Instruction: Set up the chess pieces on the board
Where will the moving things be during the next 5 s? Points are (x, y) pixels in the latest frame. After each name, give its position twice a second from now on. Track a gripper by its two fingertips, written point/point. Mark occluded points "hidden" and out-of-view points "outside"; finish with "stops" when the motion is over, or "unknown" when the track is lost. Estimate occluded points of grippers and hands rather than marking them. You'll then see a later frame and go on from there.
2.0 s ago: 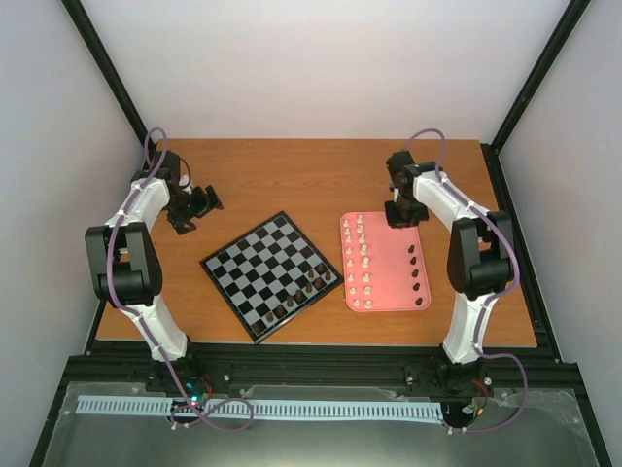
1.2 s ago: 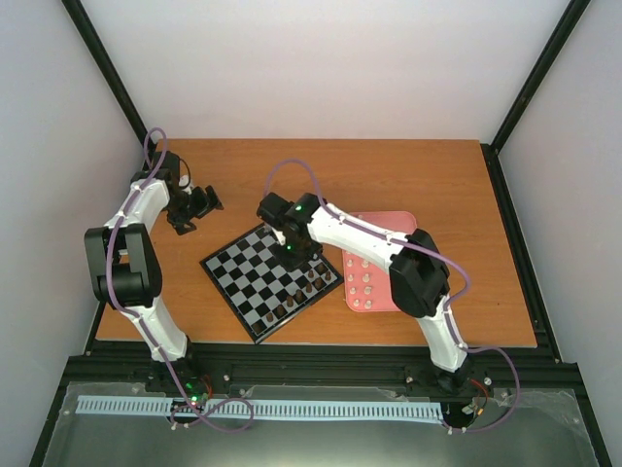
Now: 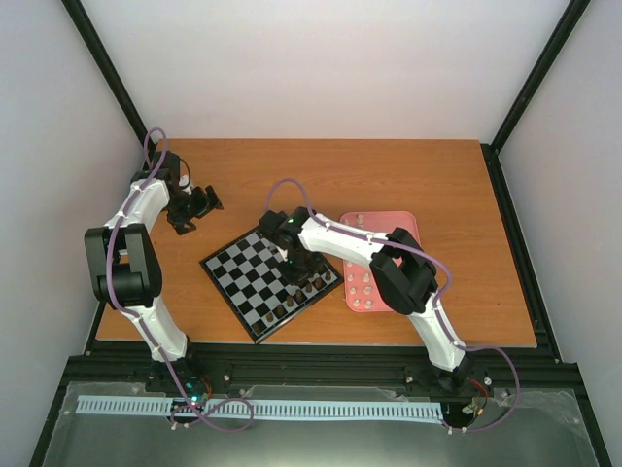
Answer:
robot's right gripper: (299, 283)/(303, 280) (290, 267)/(300, 259) (383, 241)/(396, 239) (405, 243)/(419, 243) (407, 249)/(417, 248) (410, 250)/(413, 250) (358, 230)/(360, 229) (286, 274)/(288, 272) (288, 286)/(290, 284) (288, 292)/(291, 290) (291, 293)/(293, 291)

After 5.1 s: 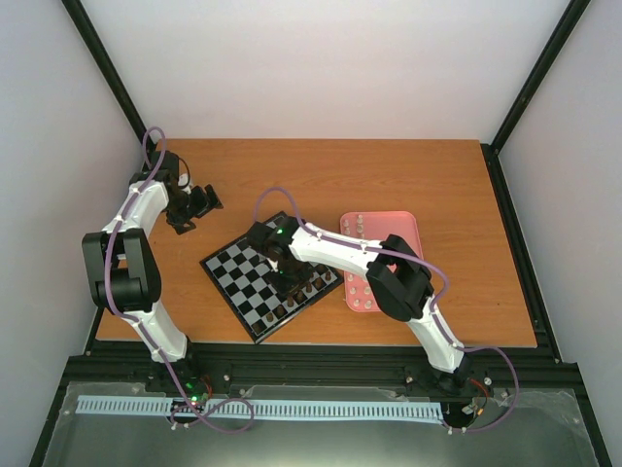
robot's right gripper: (291, 293)/(294, 291) (291, 291)/(294, 289) (289, 291)/(295, 287) (281, 262)/(292, 254) (396, 249)/(409, 248) (409, 256)/(421, 255) (411, 263)/(419, 262) (412, 261)/(415, 261) (313, 236)/(316, 235) (277, 285)/(279, 283) (279, 294)/(281, 292)

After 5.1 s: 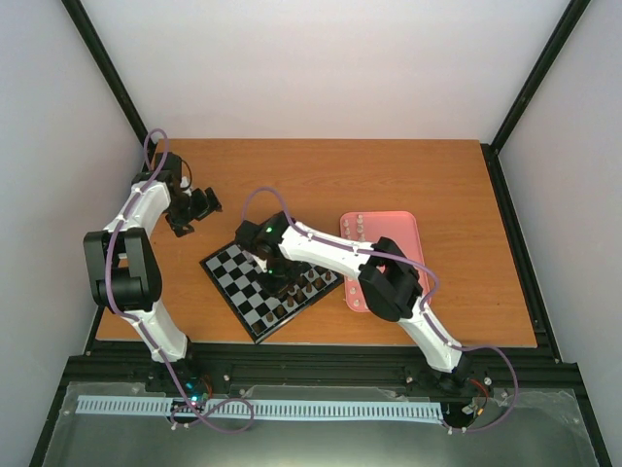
robot's right gripper: (279, 296)/(282, 294) (280, 296)/(282, 295) (280, 296)/(285, 292) (271, 284)/(278, 277) (366, 240)/(379, 237) (410, 274)/(423, 274) (410, 273)/(422, 273) (414, 274)/(416, 274) (345, 238)/(347, 238) (267, 291)/(268, 290) (269, 302)/(271, 300)

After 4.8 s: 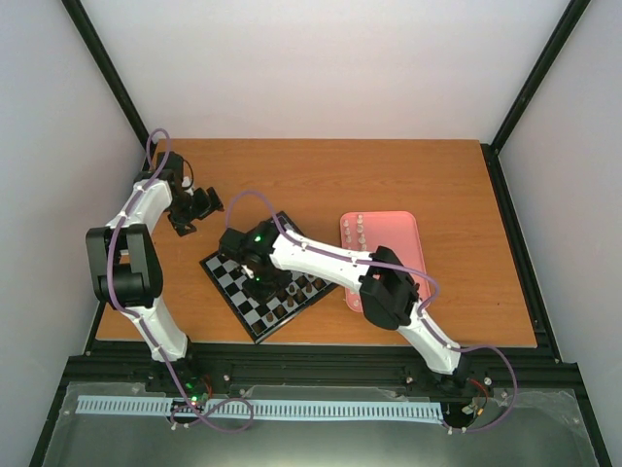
robot's right gripper: (268, 299)/(270, 297) (270, 303)/(272, 302) (272, 302)/(274, 301) (269, 303)/(273, 299) (262, 295)/(270, 289) (338, 254)/(351, 249) (404, 283)/(419, 283) (409, 288)/(422, 288) (415, 288)/(420, 288) (415, 275)/(418, 275) (325, 247)/(327, 246)

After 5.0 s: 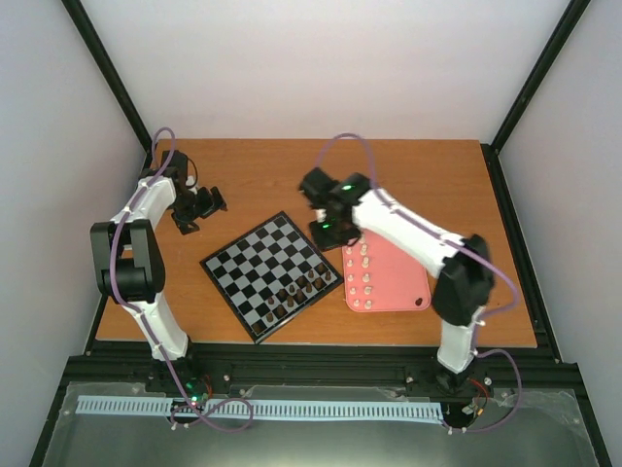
robot's right gripper: (327, 246)/(329, 245) (260, 288)/(262, 286) (258, 312)/(260, 310) (261, 313)/(263, 311) (261, 311)/(263, 309) (260, 311)/(264, 308) (257, 307)/(263, 301) (338, 249)/(351, 245) (407, 295)/(422, 295) (409, 298)/(423, 300) (416, 301)/(421, 302)

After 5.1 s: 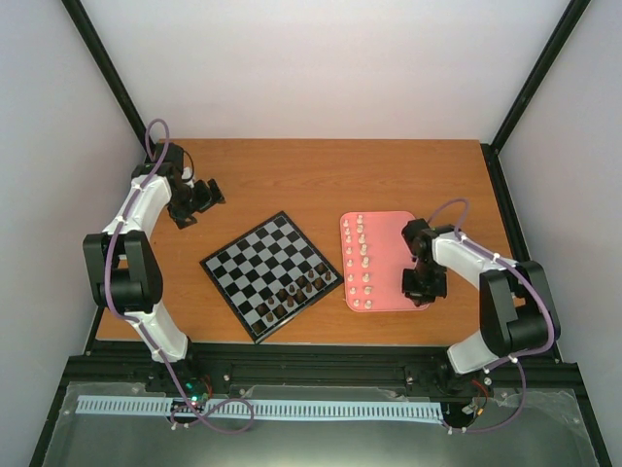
dark chess pawn: (419, 302) hidden hidden hidden hidden (251, 317) stops
robot's left gripper: (197, 220)/(225, 202) (198, 223)/(225, 205) (197, 233)/(223, 213) (170, 257)/(191, 229) (168, 254)/(189, 226) (170, 253)/(190, 225) (170, 252)/(191, 223) (170, 252)/(191, 223) (167, 248)/(188, 220) (170, 199)/(198, 175) unknown
robot's right gripper: (417, 303)/(420, 303) (403, 270)/(406, 270) (278, 257)/(280, 256) (249, 303)/(251, 302) (245, 318)/(248, 316) (249, 318)/(251, 317) (251, 318)/(253, 317) (247, 320)/(253, 314) (241, 295)/(255, 281) (307, 218)/(342, 207) unknown

